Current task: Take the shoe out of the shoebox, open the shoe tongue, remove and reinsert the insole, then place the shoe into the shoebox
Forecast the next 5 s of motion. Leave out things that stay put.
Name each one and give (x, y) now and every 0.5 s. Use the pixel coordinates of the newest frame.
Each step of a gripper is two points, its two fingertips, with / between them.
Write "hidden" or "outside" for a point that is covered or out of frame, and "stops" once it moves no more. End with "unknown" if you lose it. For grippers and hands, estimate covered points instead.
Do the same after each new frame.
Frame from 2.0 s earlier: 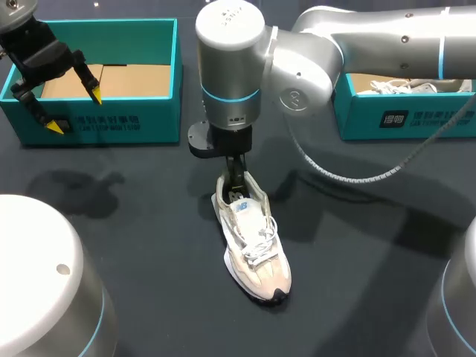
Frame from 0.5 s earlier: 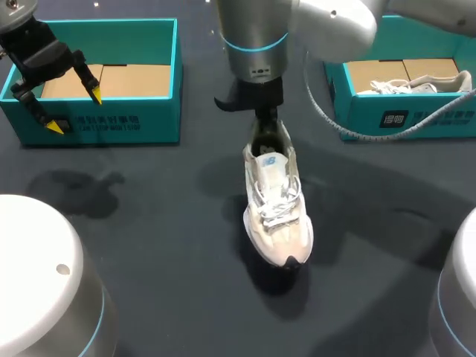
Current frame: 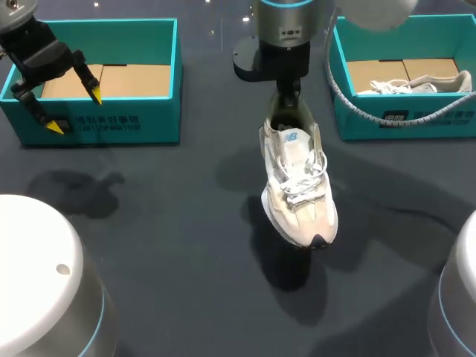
white and beige sneaker: (297, 176) (316, 148) (341, 106) (366, 63) (400, 21) (435, 0) (443, 0) (445, 0) (434, 0) (423, 0) (418, 0)
robot's right gripper: (286, 110)/(285, 102) (314, 82)/(314, 73) (365, 22)/(365, 14) outside outside outside outside outside outside outside outside

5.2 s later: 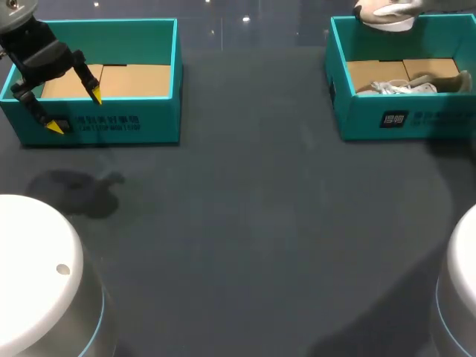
white and beige sneaker: (416, 0) (415, 9) (415, 13) (412, 29) (414, 33) (411, 42) (409, 48) (406, 52) (406, 55) (404, 59) (403, 62)
robot's right gripper: outside outside outside (471, 19)/outside (472, 27)/outside (468, 36)/(474, 35) (465, 44)/(471, 43) (460, 48)/(466, 47) (459, 52)/(465, 51) (455, 58)/(461, 57) (449, 62)/(455, 61)

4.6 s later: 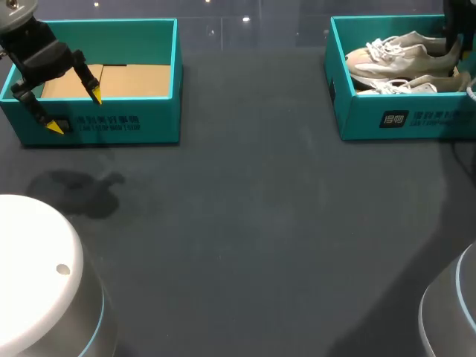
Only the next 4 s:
robot's left gripper: (96, 105)/(63, 131) (96, 105)/(63, 131) (96, 105)/(63, 131) (96, 105)/(63, 131) (96, 105)/(63, 131) (96, 105)/(63, 131) (96, 104)/(63, 131) (73, 84)/(52, 113) (53, 66)/(53, 95)
robot's right gripper: (454, 59)/(460, 58) (449, 64)/(455, 63) (447, 66)/(457, 65) (444, 61)/(460, 59) (436, 47)/(470, 44) (434, 30)/(471, 26) (431, 26)/(470, 21) (428, 43)/(470, 39) (430, 45)/(472, 41)

